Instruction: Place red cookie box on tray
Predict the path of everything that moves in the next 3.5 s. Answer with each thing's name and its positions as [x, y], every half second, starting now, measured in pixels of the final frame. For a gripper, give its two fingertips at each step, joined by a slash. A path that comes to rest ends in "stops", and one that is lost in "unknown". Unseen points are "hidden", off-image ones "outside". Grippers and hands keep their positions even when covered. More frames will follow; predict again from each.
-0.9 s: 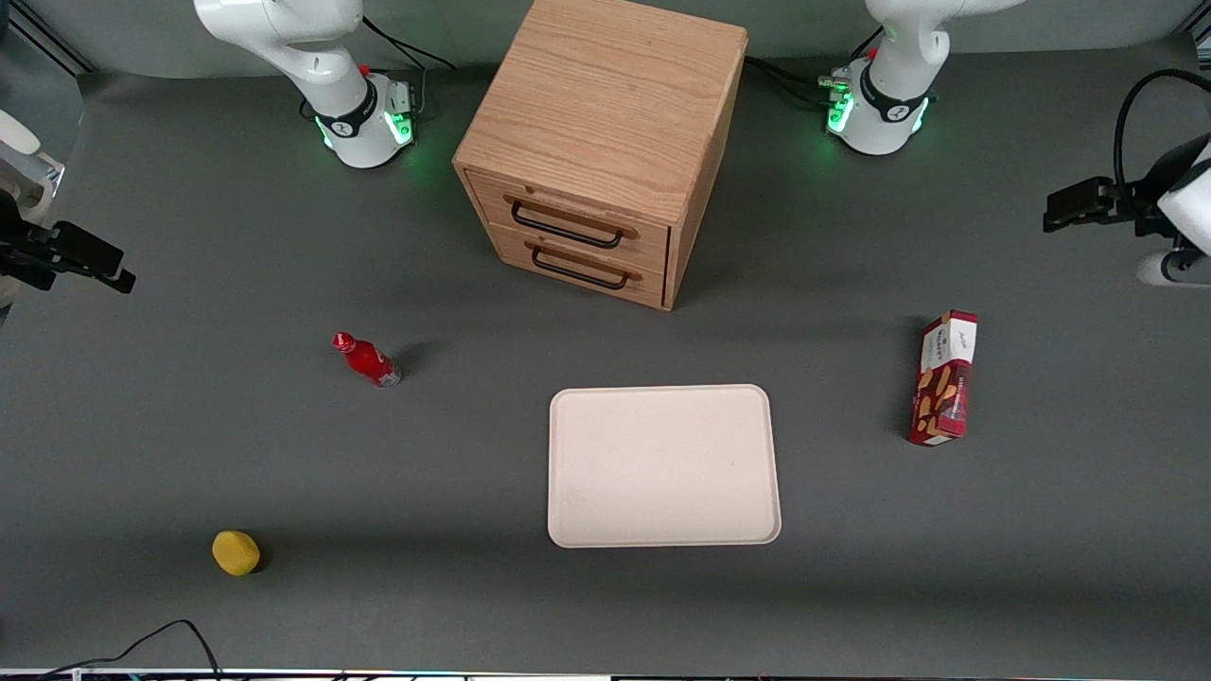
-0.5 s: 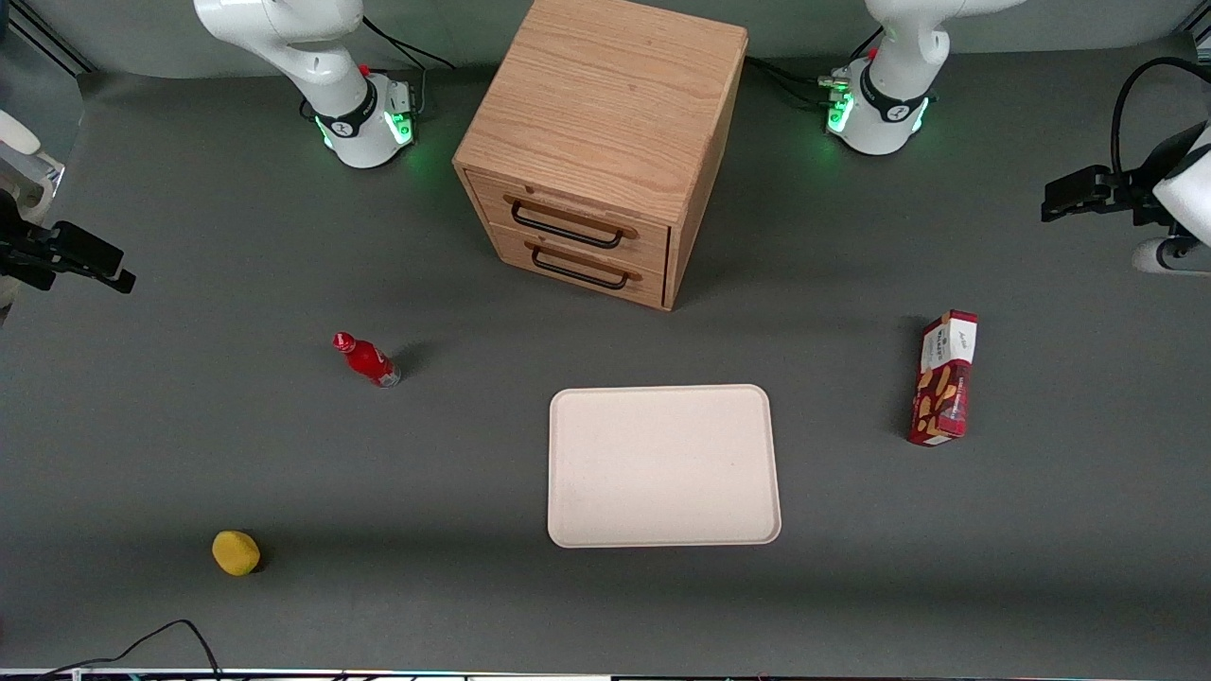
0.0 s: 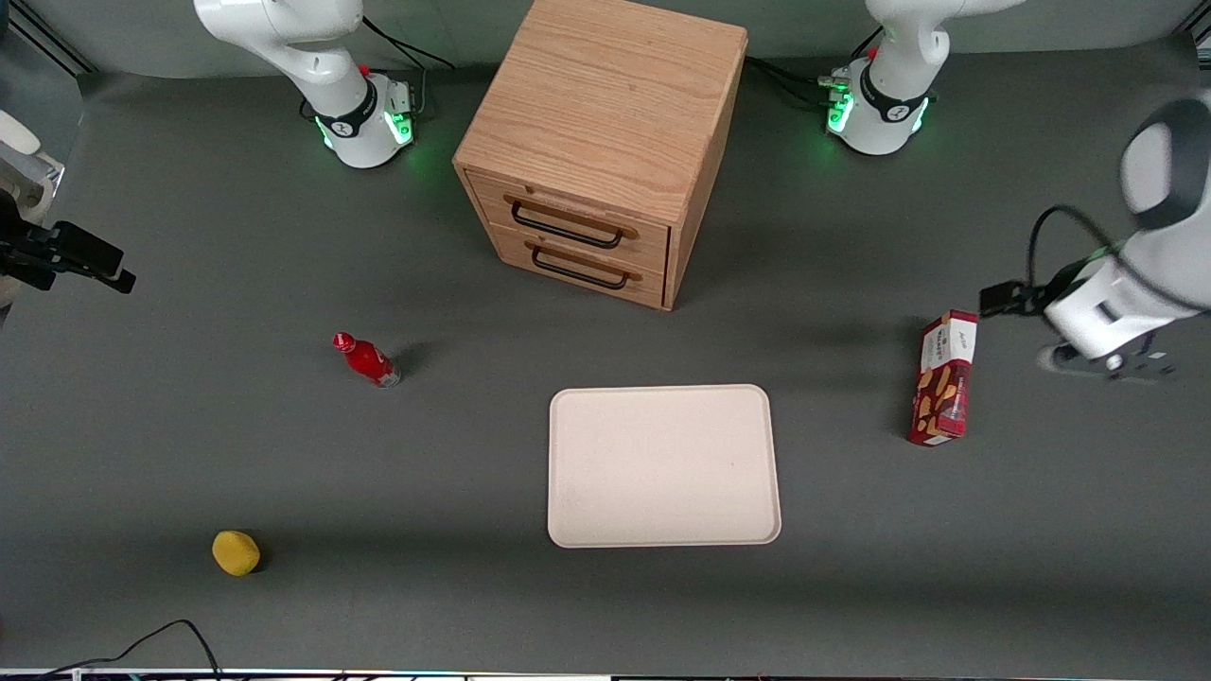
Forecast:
red cookie box: [944, 378] [944, 378] [944, 378] [973, 373] [897, 344] [843, 381] [788, 417] [742, 448]
right gripper: [982, 314]/[984, 299] [934, 371]/[927, 354] [944, 384]/[929, 367] [973, 382]/[963, 365] [895, 358]/[884, 342] [864, 371]/[854, 356] [833, 385]/[825, 370] [806, 397]/[800, 382]

